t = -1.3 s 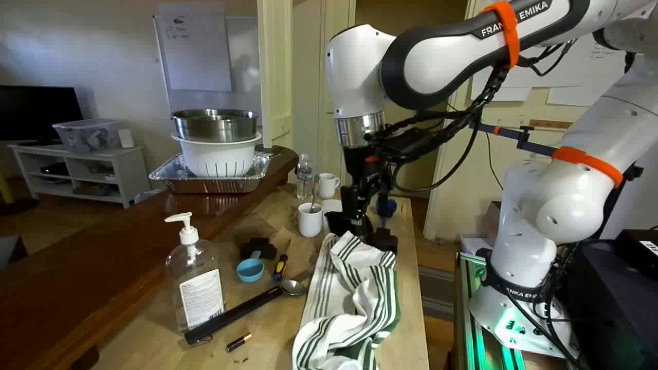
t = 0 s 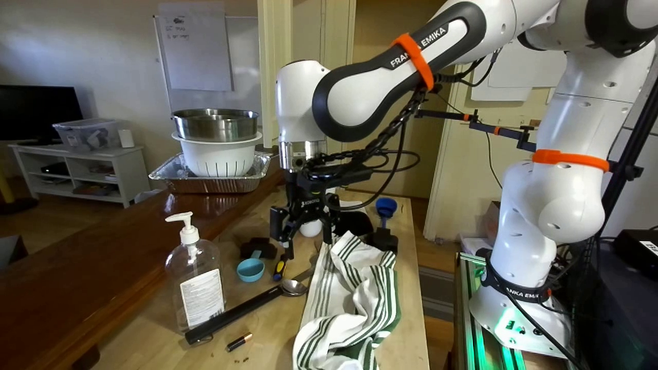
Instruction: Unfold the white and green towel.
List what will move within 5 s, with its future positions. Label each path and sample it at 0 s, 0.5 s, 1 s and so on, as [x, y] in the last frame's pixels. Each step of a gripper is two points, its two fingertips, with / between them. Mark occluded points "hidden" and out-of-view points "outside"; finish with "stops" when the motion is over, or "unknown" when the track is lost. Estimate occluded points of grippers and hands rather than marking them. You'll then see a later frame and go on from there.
white and green striped towel: [347, 306] [347, 306] [347, 306] [347, 306] [347, 306] [347, 306] [346, 307] [341, 309] [313, 314] [267, 318] [271, 319]
gripper: [326, 243]/[292, 257] [324, 240]/[290, 253] [305, 269]/[267, 288] [289, 306]/[245, 333] [304, 344]/outside [318, 331]/[278, 361] [306, 331]/[291, 342] [282, 338]/[281, 339] [238, 291]/[237, 291] [166, 296]/[165, 296] [151, 336]/[150, 337]

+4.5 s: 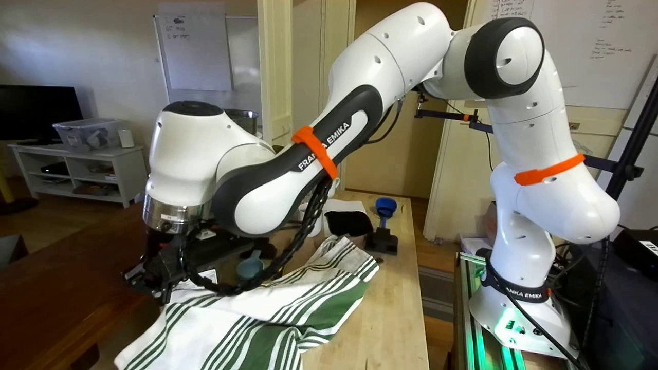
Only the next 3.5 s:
white and green striped towel: [264, 319] [272, 319] [285, 322] [304, 324] [326, 322] stops
gripper: [164, 299]/[162, 299] [151, 338]/[150, 339] [177, 367]/[175, 368] [273, 359]/[272, 360] [414, 352]/[413, 353] [432, 291]/[408, 302] [366, 245]/[333, 256] [312, 277]/[286, 291]

